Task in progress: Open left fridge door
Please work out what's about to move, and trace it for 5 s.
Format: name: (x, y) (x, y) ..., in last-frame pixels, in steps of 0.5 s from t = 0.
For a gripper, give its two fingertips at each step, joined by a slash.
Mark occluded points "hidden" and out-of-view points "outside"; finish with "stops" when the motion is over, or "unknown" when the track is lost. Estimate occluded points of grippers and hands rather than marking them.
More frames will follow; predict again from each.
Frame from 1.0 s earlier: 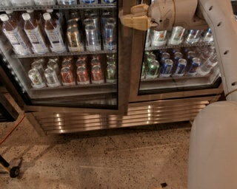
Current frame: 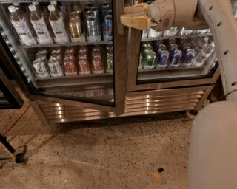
steel-framed glass fridge door: (67, 50) (66, 51) (66, 51) (66, 52) (66, 52) (65, 54) (65, 54) (64, 55) (64, 55) (64, 55) (62, 58)
robot gripper with yellow fingers: (121, 19)/(124, 10) (123, 20)/(125, 13) (126, 21)/(126, 15) (143, 22)/(146, 7) (159, 15)/(160, 11) (162, 17)/(162, 13) (160, 18)/(160, 14) (155, 21)/(154, 17) (142, 28)/(141, 23) (128, 34)/(128, 28) (121, 33)/(120, 28)

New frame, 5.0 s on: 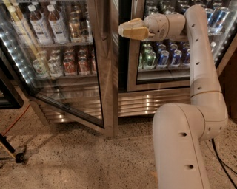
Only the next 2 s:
steel-framed glass fridge door: (62, 58) (88, 56) (64, 56) (60, 56) (57, 56)

